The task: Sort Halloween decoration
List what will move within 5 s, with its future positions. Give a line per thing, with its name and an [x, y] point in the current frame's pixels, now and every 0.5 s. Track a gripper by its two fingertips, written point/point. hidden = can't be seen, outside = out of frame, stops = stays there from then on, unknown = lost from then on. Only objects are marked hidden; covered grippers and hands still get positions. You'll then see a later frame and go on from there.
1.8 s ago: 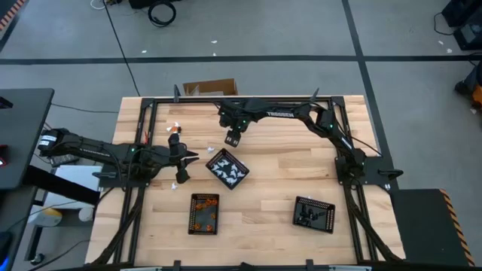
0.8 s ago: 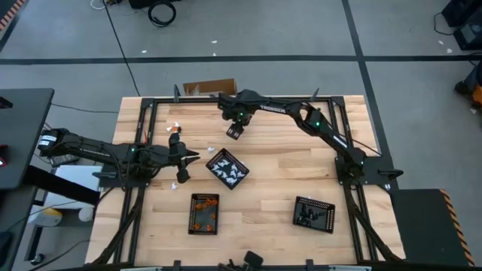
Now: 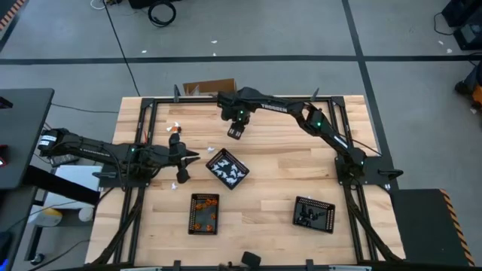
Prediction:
robot's right gripper: [238, 131]/[240, 126] [232, 127]/[233, 122] [240, 121]/[241, 116] [242, 120]/[246, 111] [239, 121]/[242, 112] [243, 119]/[247, 110] [240, 122]/[244, 114] [244, 121]/[246, 118] [245, 127]/[246, 125] [235, 158]/[234, 153] [230, 146]/[230, 138]

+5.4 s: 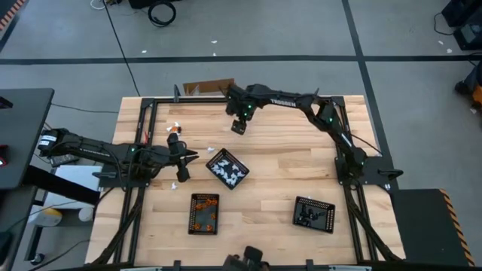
robot's right gripper: [236, 129]/[240, 121] [238, 129]/[242, 121] [252, 132]/[255, 123] [283, 131]/[288, 125] [312, 134]/[320, 130] [312, 130]/[322, 125] [313, 130]/[322, 125] [313, 132]/[316, 131] [300, 135]/[302, 134] [248, 151]/[249, 149] [230, 167]/[231, 163]

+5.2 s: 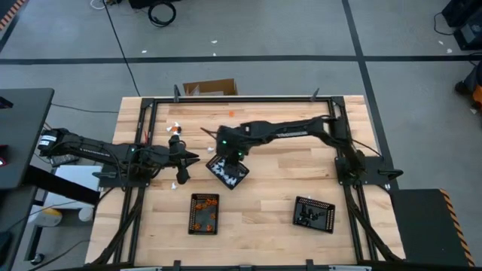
robot's right gripper: [225, 168]/[226, 162] [236, 137]/[239, 127] [240, 133]/[245, 125] [239, 135]/[243, 127] [238, 133]/[242, 125] [237, 134]/[240, 126] [238, 132]/[239, 125] [245, 147]/[246, 140] [232, 137]/[232, 130] [231, 137]/[233, 129] [243, 151]/[244, 144]

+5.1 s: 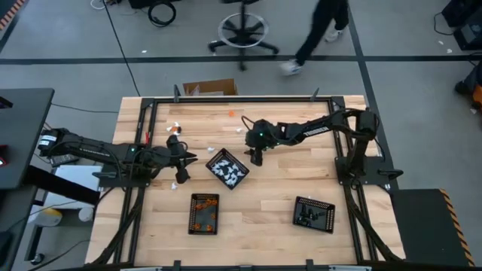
robot's left gripper: [196, 156]/[197, 159] [197, 158]/[198, 161] [197, 161]/[198, 164] [197, 161]/[198, 164] [196, 162]/[197, 165] [196, 162]/[197, 165] [196, 162]/[197, 165] [194, 165]/[195, 169] [187, 174]/[188, 181] [187, 172]/[188, 180] [189, 176]/[189, 177]
robot's right gripper: [244, 152]/[245, 144] [238, 160]/[238, 149] [234, 168]/[234, 157] [237, 167]/[237, 158] [239, 165]/[239, 161] [240, 155]/[240, 152] [221, 174]/[220, 171] [221, 174]/[221, 166] [229, 160]/[230, 152] stops

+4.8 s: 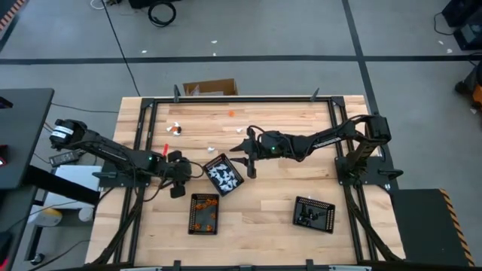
small black decoration: hidden hidden hidden hidden [250, 175] [278, 190] [299, 204] [306, 212] stops
robot's left gripper: [188, 174]/[189, 179] [193, 175]/[193, 176] [206, 163]/[206, 163] [231, 173]/[231, 173] [251, 174]/[251, 175] [280, 187]/[280, 187] [300, 206]/[300, 206] [308, 204]/[304, 213] [302, 193]/[297, 204] [251, 153]/[251, 160] [194, 130]/[199, 135]
robot's right gripper: [229, 159]/[230, 151] [234, 155]/[234, 147] [244, 151]/[245, 142] [252, 149]/[254, 140] [258, 148]/[261, 139] [270, 141]/[273, 133] [276, 137]/[279, 130] [277, 140]/[280, 133] [280, 138]/[283, 131] [286, 135]/[291, 128] [283, 136]/[287, 129]

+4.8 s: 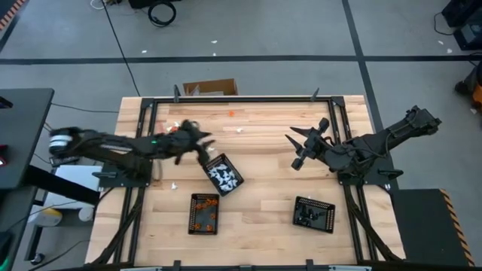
robot's left gripper: [211, 134]/[214, 140] [181, 122]/[187, 125] [171, 124]/[182, 127] [173, 129]/[183, 133] [177, 130]/[182, 132] [186, 132]/[190, 134] [194, 141]/[197, 144] [188, 132]/[193, 137] [187, 129]/[194, 135] [190, 134]/[193, 136] [195, 132]/[195, 132]
robot's right gripper: [286, 134]/[291, 128] [263, 146]/[265, 139] [237, 161]/[238, 156] [231, 166]/[231, 161] [231, 167]/[231, 162] [232, 167]/[232, 161] [232, 165]/[232, 160] [232, 165]/[232, 160] [232, 165]/[232, 160] [233, 166]/[233, 161] [240, 158]/[241, 153]

